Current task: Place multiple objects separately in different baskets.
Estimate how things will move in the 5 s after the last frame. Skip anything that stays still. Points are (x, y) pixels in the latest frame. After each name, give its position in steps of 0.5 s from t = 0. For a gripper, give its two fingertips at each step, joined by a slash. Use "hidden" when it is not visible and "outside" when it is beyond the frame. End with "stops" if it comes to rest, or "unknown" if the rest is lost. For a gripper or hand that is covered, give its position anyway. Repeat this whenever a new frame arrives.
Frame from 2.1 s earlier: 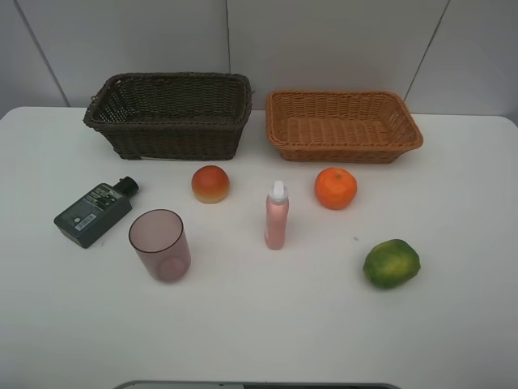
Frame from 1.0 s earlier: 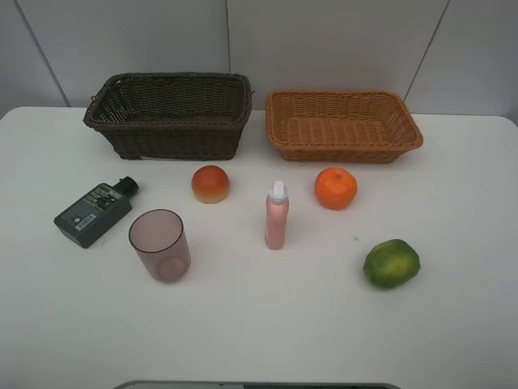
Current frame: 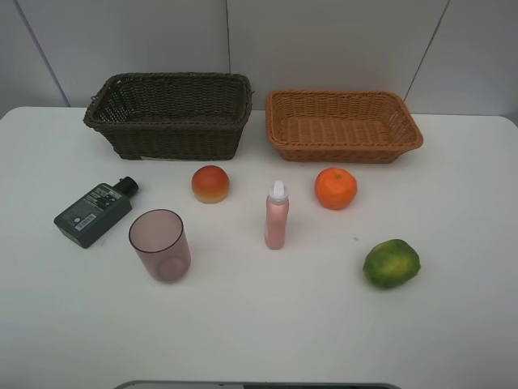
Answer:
black robot gripper: outside outside outside outside (496, 92)/(516, 97) (448, 119)/(507, 123) (399, 135)/(462, 138) (352, 149)/(411, 151) (318, 159)/(374, 159) (326, 158)/(383, 154) (327, 160)/(383, 157)

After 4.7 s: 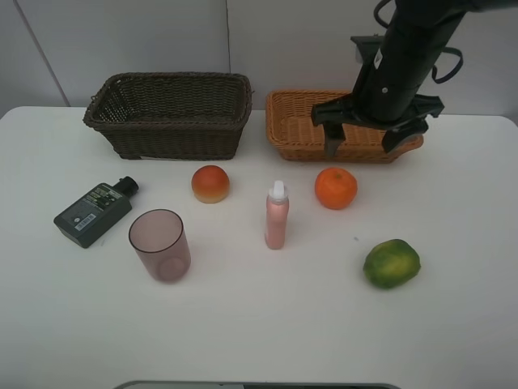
orange: (336, 188) (336, 188) (336, 188) (336, 188) (336, 188) (336, 188) (333, 189) (340, 191) (348, 183) (359, 146) (369, 109)
black robot gripper: (329, 157)/(386, 152) (326, 162)/(381, 160) (322, 166)/(376, 167) (316, 176)/(367, 177) (312, 186)/(362, 187) (309, 194)/(357, 195) (310, 194)/(355, 195) (316, 197)/(361, 196) (323, 191)/(370, 187) (331, 157)/(382, 148) (339, 122)/(395, 110)

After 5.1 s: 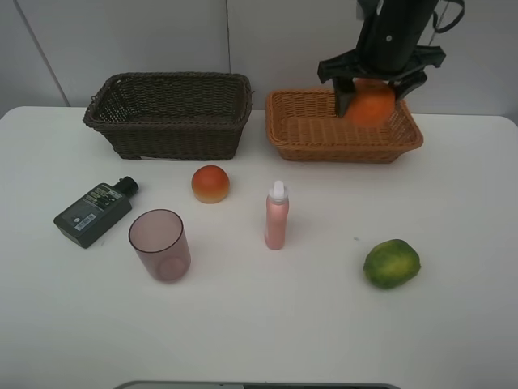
orange: (371, 103) (369, 97) (367, 91) (360, 94) (349, 111) (340, 120) (335, 122) stops
black robot gripper: (340, 117)/(397, 104) (340, 109)/(393, 98) (340, 101)/(389, 93) (335, 103)/(380, 96) (326, 118)/(368, 112) (324, 120)/(367, 114) (329, 110)/(375, 105) (333, 108)/(383, 103) (347, 149)/(405, 141) (365, 209)/(429, 204) (367, 239)/(433, 241)

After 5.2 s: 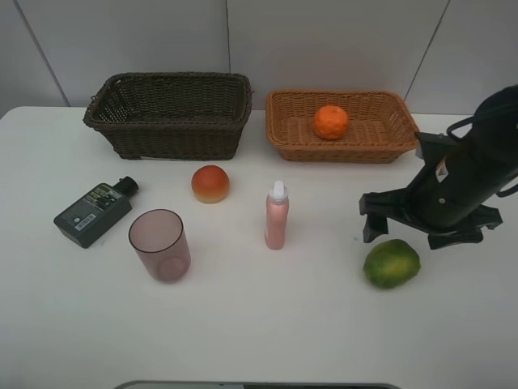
green mango: (392, 263) (392, 263) (393, 264) (396, 264) (396, 264) (389, 207) (372, 123) (378, 105) (372, 120) (367, 123) (365, 125)
black robot gripper: (367, 242)/(431, 249) (362, 254)/(426, 261) (362, 265)/(423, 270) (365, 269)/(422, 272) (365, 269)/(422, 272) (356, 216)/(412, 215) (343, 135)/(397, 131) (353, 113)/(399, 112) (350, 123)/(393, 122) (348, 119)/(393, 119) (340, 112)/(392, 111)

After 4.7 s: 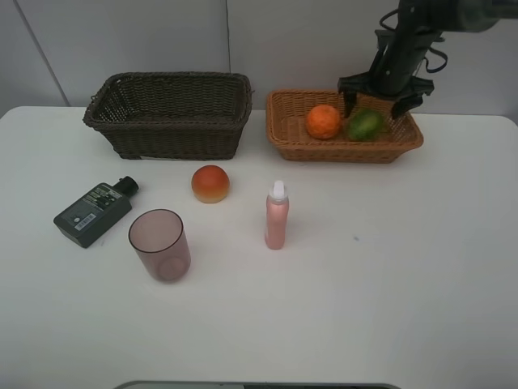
pink bottle with white cap: (277, 216) (277, 216) (277, 216) (277, 216) (277, 216) (277, 216) (279, 217) (280, 217) (270, 187) (257, 146) (224, 90)
black robot gripper: (346, 118)/(393, 118) (335, 108)/(390, 106) (287, 142)/(351, 138) (250, 161)/(321, 159) (248, 188)/(316, 183) (247, 211)/(311, 207) (263, 214)/(297, 213) (268, 214)/(293, 213) (257, 184)/(284, 179) (243, 143)/(273, 134) (211, 84)/(241, 78)

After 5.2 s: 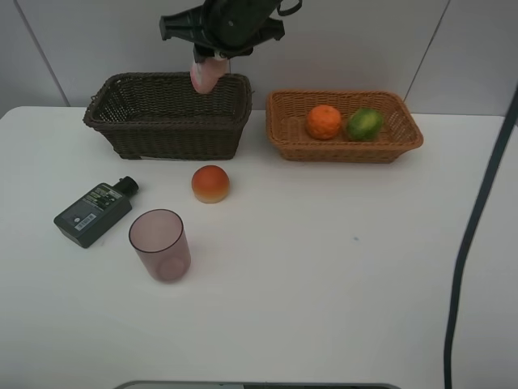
pink bottle with white cap: (210, 70) (211, 81) (211, 95) (212, 102) (190, 110) (187, 116) stops
black robot gripper: (198, 63)/(227, 58) (202, 78)/(225, 77) (203, 93)/(225, 95) (199, 96)/(238, 97) (200, 86)/(250, 87) (259, 101)/(306, 101) (393, 125)/(454, 129) outside outside outside outside

